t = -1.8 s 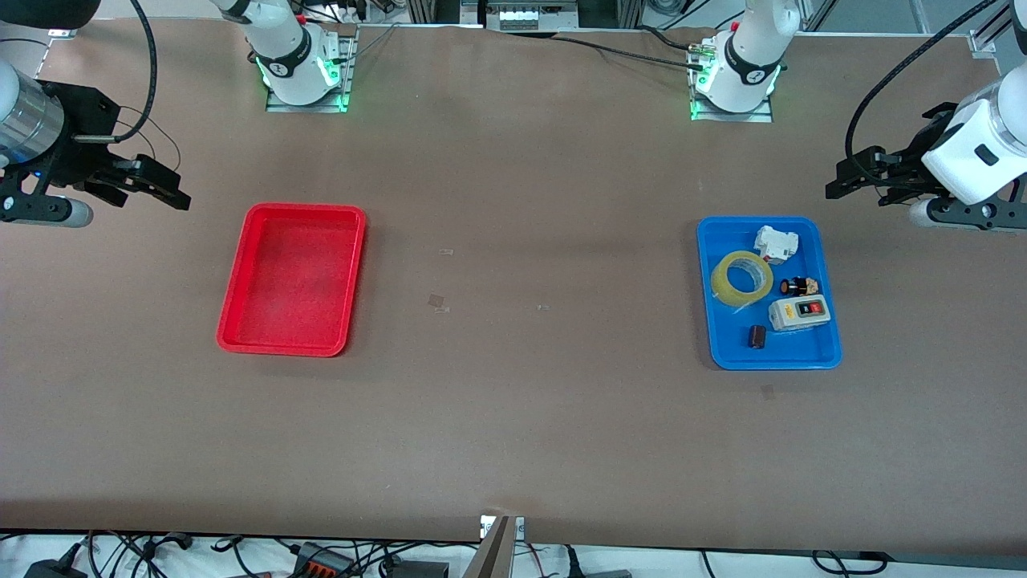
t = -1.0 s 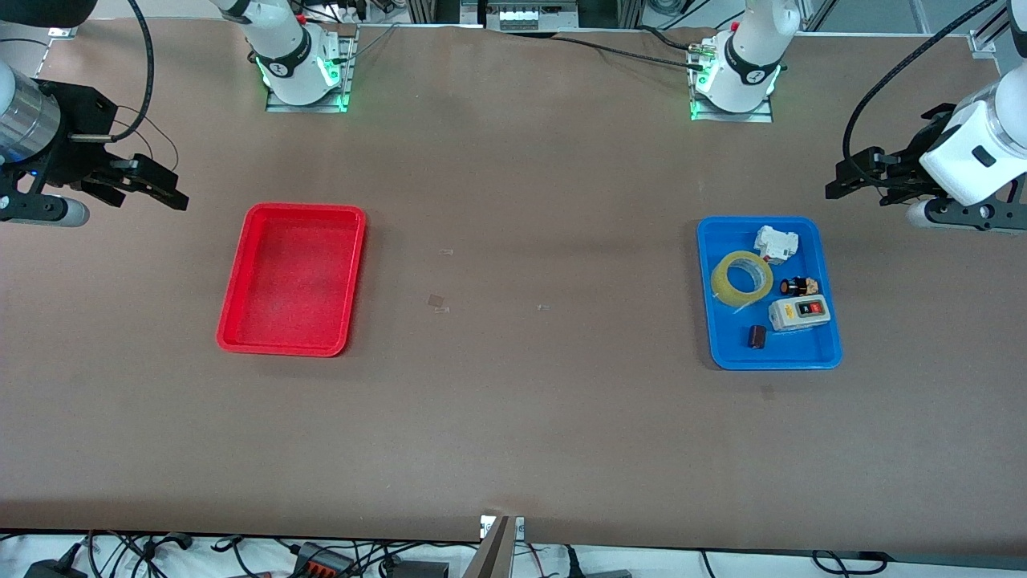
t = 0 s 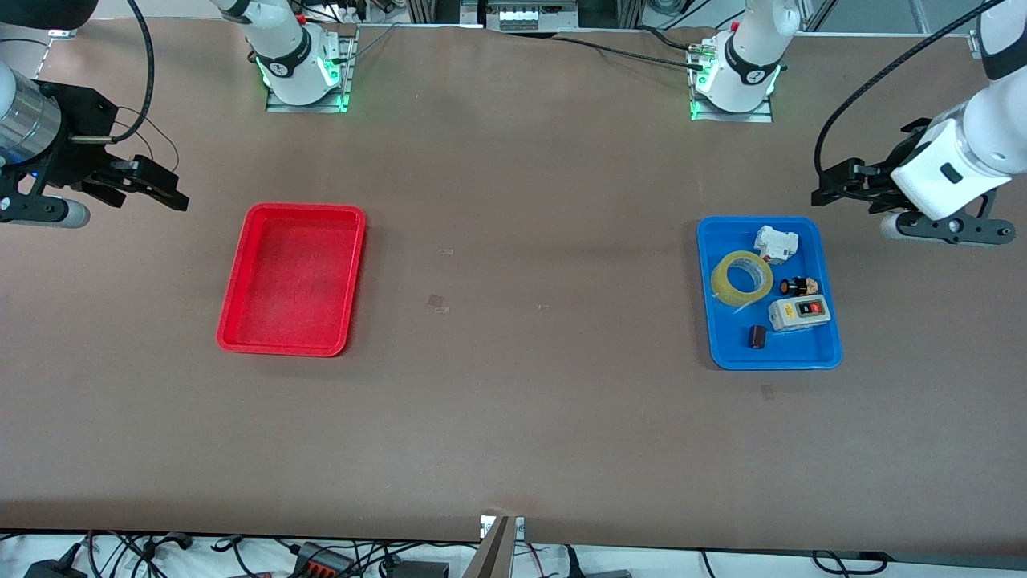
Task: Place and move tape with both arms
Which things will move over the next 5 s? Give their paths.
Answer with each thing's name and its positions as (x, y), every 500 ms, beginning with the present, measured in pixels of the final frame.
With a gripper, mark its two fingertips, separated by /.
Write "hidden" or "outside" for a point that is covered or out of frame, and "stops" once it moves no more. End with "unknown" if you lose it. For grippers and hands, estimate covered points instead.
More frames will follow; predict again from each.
yellow tape roll: (741, 278) (741, 278) (741, 278) (741, 278) (741, 278) (741, 278) (741, 278) (742, 278) (743, 282) (744, 285) (761, 283)
robot's left gripper: (821, 197)/(882, 203) (810, 199)/(871, 206) (811, 237)/(871, 242) (776, 268)/(827, 273) (759, 274)/(806, 279) (758, 286)/(802, 289) (751, 288)/(793, 291) (744, 285)/(785, 289) (749, 287)/(774, 289) (758, 288)/(769, 289) (786, 289)/(799, 289)

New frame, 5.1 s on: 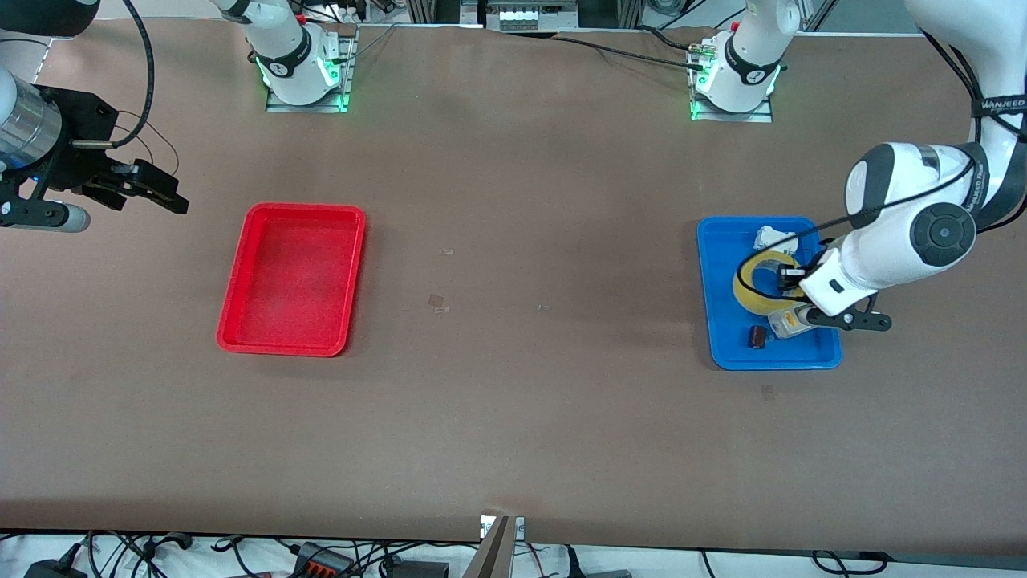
yellow tape roll: (767, 283) (667, 255) (601, 258) (535, 261) (490, 264) stops
robot's left gripper: (787, 285)/(800, 286) (686, 257)/(698, 259) (579, 237)/(591, 238) (526, 252)/(538, 250) (504, 258)/(517, 255) (497, 262)/(525, 255) (512, 281)/(553, 268) (590, 284)/(638, 267) (673, 268)/(728, 257) (764, 245)/(825, 241) (821, 236)/(884, 235)
robot's right gripper: (114, 199)/(175, 204) (113, 199)/(174, 205) (111, 201)/(172, 207) (113, 206)/(173, 212) (117, 214)/(177, 220) (121, 219)/(180, 224) (139, 223)/(199, 226) (235, 242)/(291, 239) (354, 256)/(405, 251) (420, 265)/(465, 259) (452, 272)/(493, 266)

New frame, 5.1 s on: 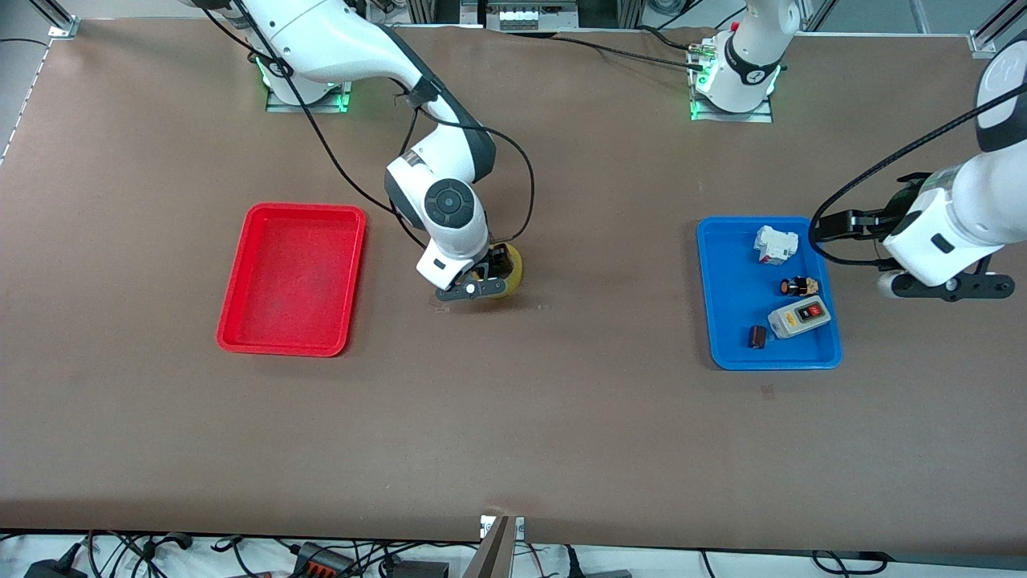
yellow tape roll: (494, 268) (494, 268) (480, 271) (415, 269) (317, 265) (304, 271) stops
robot's left gripper: (824, 234)/(887, 234) (830, 208)/(894, 208) (823, 204)/(887, 203) stops
robot's right gripper: (452, 273)/(493, 268) (453, 272)/(490, 267) (467, 274)/(476, 273) (387, 279)/(397, 278) (272, 268)/(282, 266) (272, 277)/(280, 275) (243, 294)/(283, 286) (182, 289)/(232, 283) (126, 237)/(185, 236) (92, 187)/(157, 187) (96, 189)/(160, 191)

